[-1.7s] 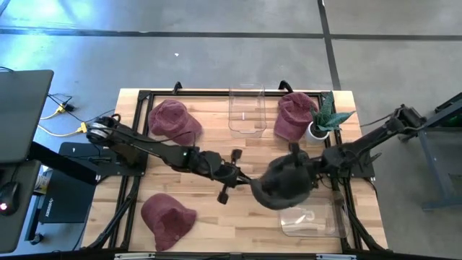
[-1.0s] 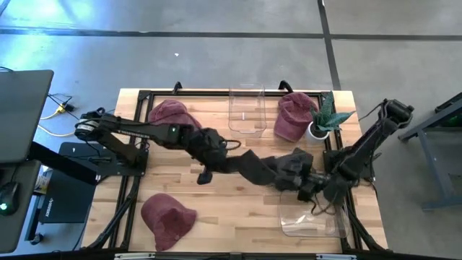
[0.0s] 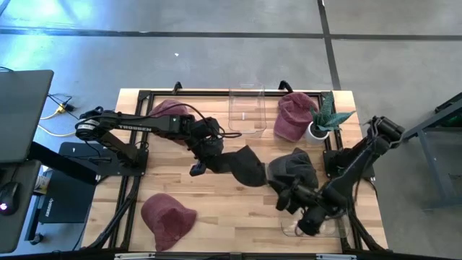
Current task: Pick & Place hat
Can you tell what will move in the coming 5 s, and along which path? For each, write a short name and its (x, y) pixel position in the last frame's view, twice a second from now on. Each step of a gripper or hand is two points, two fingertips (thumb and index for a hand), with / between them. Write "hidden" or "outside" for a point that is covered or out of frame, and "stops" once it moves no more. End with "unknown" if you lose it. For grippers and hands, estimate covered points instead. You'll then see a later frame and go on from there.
dark gray baseball cap: (238, 165) (238, 167) (239, 165) (242, 161) (245, 156) (250, 143) (255, 124) (254, 101) (250, 99) stops
robot's left gripper: (218, 170)/(218, 170) (220, 170)/(220, 170) (220, 170)/(220, 170) (218, 159)/(217, 166) (201, 152)/(201, 160) (195, 142)/(195, 150) (200, 128)/(203, 135) (202, 127)/(205, 134) (210, 125)/(213, 132) (220, 123)/(223, 130) (217, 119)/(220, 126)
robot's right gripper: (274, 173)/(268, 178) (263, 174)/(258, 178) (252, 175)/(250, 176) (255, 166)/(255, 166) (251, 154)/(251, 153) (257, 109)/(258, 107) (261, 90)/(262, 89) (263, 86)/(264, 85) (259, 85)/(260, 84) (267, 87)/(268, 86) (255, 85)/(256, 84)

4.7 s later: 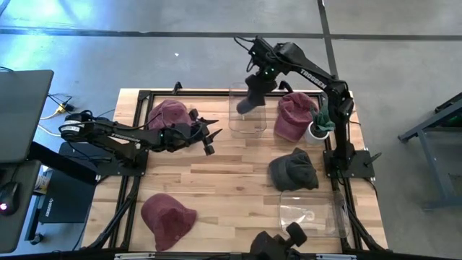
dark gray baseball cap: (254, 95) (251, 98) (248, 100) (246, 103) (247, 103) (250, 99) (254, 94) (247, 93) (237, 92) stops
hand on the right: outside outside outside (256, 258)/(264, 249) (257, 257)/(266, 246) outside (267, 249)/(282, 237) (260, 243)/(277, 230) (260, 239)/(279, 227) (255, 234)/(272, 217) (253, 231)/(268, 214)
robot's left gripper: (219, 121)/(222, 128) (216, 119)/(220, 126) (216, 120)/(220, 127) (216, 121)/(220, 128) (216, 121)/(219, 129) (215, 122)/(218, 129) (214, 122)/(218, 129) (213, 123)/(216, 130) (211, 123)/(214, 131) stops
robot's right gripper: (262, 80)/(263, 79) (251, 89)/(253, 87) (255, 88)/(259, 78) (245, 92)/(241, 83) (250, 89)/(249, 88) (256, 84)/(256, 83) (258, 77)/(259, 76) (242, 80)/(246, 76) (245, 79)/(250, 72) (237, 77)/(243, 67) (238, 77)/(240, 72)

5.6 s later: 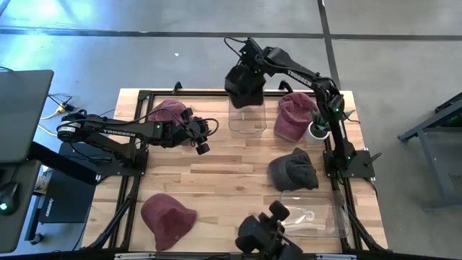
dark gray baseball cap: (244, 86) (243, 84) (241, 82) (249, 80) (249, 83) (249, 84) (249, 85) (248, 90) (245, 105) (246, 104) (247, 101)
hand on the right: (263, 240)/(279, 226) (262, 242)/(278, 227) (261, 243)/(277, 229) (282, 253)/(296, 240) (285, 252)/(298, 239) (285, 252)/(298, 238) (285, 251)/(298, 237) (285, 251)/(298, 237) outside outside outside
robot's left gripper: (208, 122)/(211, 129) (203, 122)/(207, 129) (199, 122)/(203, 128) (198, 120)/(202, 127) (201, 119)/(205, 126) (201, 119)/(205, 126) (202, 119)/(206, 126) (202, 120)/(207, 127) (205, 122)/(209, 129) (218, 114)/(222, 121) (227, 92)/(231, 97)
robot's right gripper: (253, 70)/(253, 70) (252, 68)/(252, 68) (246, 65)/(247, 65) (263, 68)/(264, 68) (263, 73)/(263, 73) (258, 75)/(258, 75) (257, 76)/(259, 75) (259, 71)/(267, 67) (251, 99)/(254, 91) (256, 112)/(262, 101) (266, 88)/(269, 85)

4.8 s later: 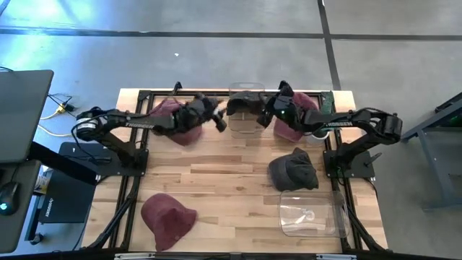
dark gray baseball cap: (246, 103) (248, 97) (246, 102) (244, 103) (247, 92) (246, 88) (246, 86) (246, 83) (245, 84) (244, 85) (248, 83)
hand on the left: outside (220, 257)/(213, 249) outside outside (210, 248)/(200, 235) (212, 249)/(201, 233) (216, 252)/(205, 238) (220, 254)/(209, 243) (219, 246)/(204, 229) (219, 246)/(205, 229) (223, 247)/(210, 232)
hand on the right: outside (289, 255)/(302, 243) outside outside (293, 253)/(306, 242) (290, 256)/(299, 245) (281, 251)/(290, 238) (271, 241)/(284, 225) (272, 242)/(283, 227) (277, 252)/(285, 239) (284, 241)/(298, 221)
robot's left gripper: (223, 100)/(228, 106) (237, 84)/(241, 90) (235, 97)/(237, 104) (238, 112)/(240, 119) (229, 83)/(232, 89) (225, 74)/(229, 78) (225, 73)/(229, 78) (236, 81)/(240, 87) (224, 69)/(229, 74) (225, 70)/(231, 74) (235, 70)/(239, 75)
robot's right gripper: (261, 101)/(267, 94) (265, 76)/(265, 76) (264, 94)/(265, 94) (255, 111)/(255, 111) (266, 86)/(266, 86) (261, 85)/(261, 85) (252, 88)/(254, 84) (251, 70)/(254, 67) (251, 70)/(253, 67) (252, 88)/(253, 85) (264, 67)/(266, 65)

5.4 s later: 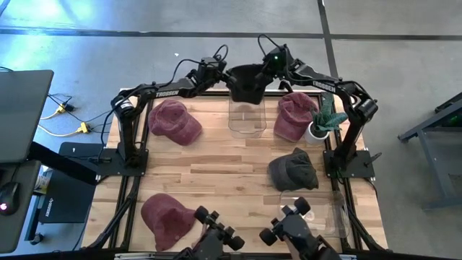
hand on the right: (286, 238)/(301, 220) (280, 252)/(290, 238) (276, 243)/(288, 227) (272, 233)/(286, 217) (275, 242)/(287, 228) (279, 253)/(288, 242) outside outside outside outside outside
robot's left gripper: (226, 65)/(232, 69) (228, 66)/(233, 70) (229, 64)/(235, 69) (218, 71)/(223, 77) (213, 77)/(218, 83) (205, 82)/(209, 88) (209, 120)/(211, 127) (208, 164)/(208, 173) (182, 200)/(182, 209) (181, 235)/(181, 244) (173, 242)/(173, 257)
robot's right gripper: (264, 68)/(266, 66) (252, 82)/(254, 79) (249, 80)/(251, 77) (253, 60)/(256, 58) (253, 70)/(255, 68) (250, 87)/(252, 84) (257, 147)/(257, 146) (263, 173)/(263, 172) (260, 172)/(260, 171) (258, 169)/(258, 169) (253, 166)/(253, 166)

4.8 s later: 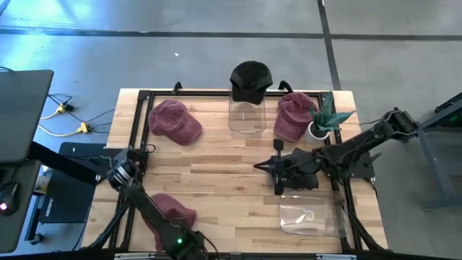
maroon baseball cap: (167, 220) (170, 215) (173, 209) (176, 204) (195, 203) (214, 202) (228, 190) (235, 166) (235, 176) (236, 180) (240, 176)
robot's left gripper: (178, 242)/(178, 256) (164, 230)/(164, 242) (159, 217)/(159, 218) (180, 218)/(180, 218) (198, 210)/(198, 210) (210, 196)/(210, 196) (228, 204)/(228, 204) (225, 206)/(225, 215) (210, 191)/(214, 202) (218, 179)/(219, 188) (218, 180)/(222, 187)
robot's right gripper: (254, 166)/(254, 166) (253, 168)/(253, 167) (257, 175)/(257, 175) (258, 177)/(258, 177) (258, 179)/(258, 178) (241, 202)/(236, 188) (229, 198)/(229, 184) (229, 170)/(229, 168) (233, 170)/(233, 169) (232, 170)/(232, 170) (235, 174)/(235, 174)

